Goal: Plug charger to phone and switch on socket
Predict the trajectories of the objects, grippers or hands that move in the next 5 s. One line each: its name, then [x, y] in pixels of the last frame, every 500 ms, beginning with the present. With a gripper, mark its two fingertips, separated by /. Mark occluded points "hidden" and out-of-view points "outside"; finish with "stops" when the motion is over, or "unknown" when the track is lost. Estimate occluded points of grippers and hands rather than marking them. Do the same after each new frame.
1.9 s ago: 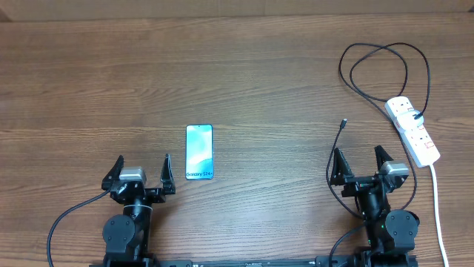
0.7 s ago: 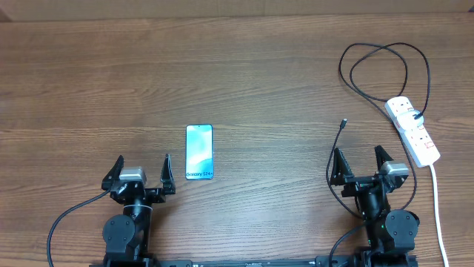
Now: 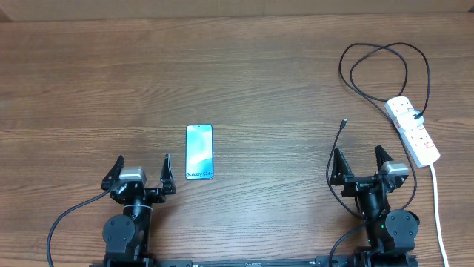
robot's left gripper: [123, 158]/[163, 156] [123, 158]/[163, 156] [123, 158]/[163, 156] [127, 160]/[167, 160] [117, 158]/[160, 158] [122, 130]/[166, 131] [152, 116]/[194, 114] [175, 132]/[211, 129] [175, 151]/[210, 148] [178, 153]/[212, 151] [186, 153]/[219, 153]

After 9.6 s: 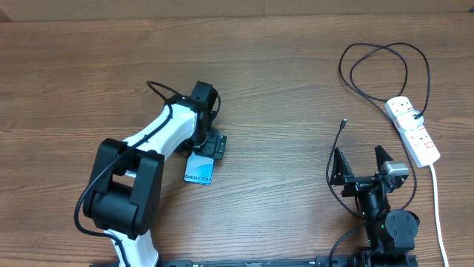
Galaxy phone with blue screen: [201, 156] [202, 157] [203, 157] [205, 155] [208, 152] [212, 148] [219, 147] [226, 144] [228, 140] [230, 135] [231, 133]
robot's left gripper: [186, 152]/[217, 157] [190, 157]/[213, 159] [191, 156]/[213, 159] [193, 155]/[215, 156] [196, 150]/[217, 150] [200, 144]/[220, 143] [200, 144]/[221, 143] [220, 147]/[240, 140] [228, 148]/[246, 136] [222, 139]/[237, 124] [224, 136]/[237, 120]

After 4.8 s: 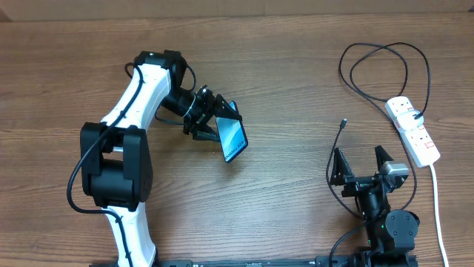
Galaxy phone with blue screen: [231, 133] [231, 132] [232, 132] [232, 131] [232, 129] [232, 128] [230, 125] [230, 123] [241, 122] [244, 122] [251, 120]
robot's left gripper: [223, 137]/[237, 121] [225, 136]/[238, 119] [225, 135]/[238, 119] [225, 135]/[238, 119] [225, 135]/[238, 119] [226, 132]/[238, 117] [221, 129]/[235, 115] [223, 128]/[237, 112] [233, 126]/[247, 110] [237, 125]/[251, 110] [245, 127]/[259, 112]
robot's right gripper: [338, 149]/[376, 147] [338, 149]/[376, 147] [338, 149]/[376, 147] [338, 149]/[376, 147] [336, 150]/[372, 147] [311, 168]/[326, 160] [302, 182]/[311, 170] [299, 179]/[312, 169] [294, 170]/[309, 163] [263, 156]/[283, 148] [249, 127]/[272, 123]

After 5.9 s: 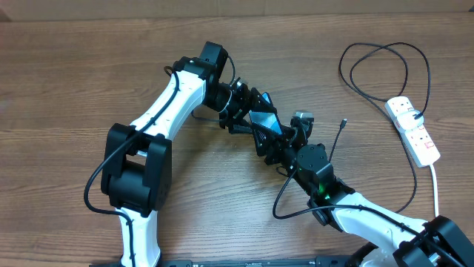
Galaxy phone with blue screen: [266, 123] [267, 122] [268, 121] [270, 119] [256, 130] [243, 141] [235, 151] [228, 161] stops
robot's left gripper: [258, 128]/[272, 113] [259, 129]/[274, 114] [261, 126]/[275, 112] [262, 125]/[276, 111] [255, 125]/[268, 109] [203, 113]/[218, 87] [148, 111]/[179, 95] [136, 141]/[172, 125] [165, 172]/[194, 145] [203, 179]/[218, 152] [218, 175]/[230, 147]
robot's right gripper: [255, 125]/[271, 124] [262, 123]/[270, 123] [265, 125]/[269, 125] [270, 124]/[271, 124] [266, 126]/[267, 126] [249, 142]/[249, 142] [239, 159]/[239, 160] [235, 162]/[235, 162] [235, 162]/[235, 162] [236, 161]/[236, 161] [232, 163]/[232, 163]

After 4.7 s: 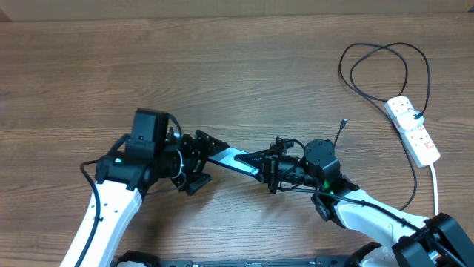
Galaxy phone with blue screen: [230, 159] [228, 160] [229, 158] [232, 153] [232, 148] [224, 144] [215, 139] [213, 141] [215, 147] stops
robot's left gripper: [211, 176]/[225, 148] [220, 172]/[228, 150] [221, 158]/[224, 146] [225, 153]/[226, 149] [226, 147]/[227, 146] [227, 143]/[227, 143] [218, 138]/[218, 138] [197, 131]/[197, 131] [214, 140]/[214, 140] stops
robot's right gripper: [236, 160]/[236, 160] [231, 160]/[231, 160] [232, 158]/[232, 158] [233, 155]/[233, 155] [234, 151]/[234, 151] [234, 148]/[233, 154] [233, 143]/[231, 166] [234, 146]/[237, 177] [239, 148]/[254, 162] [265, 136]/[286, 145] [316, 117]/[346, 132]

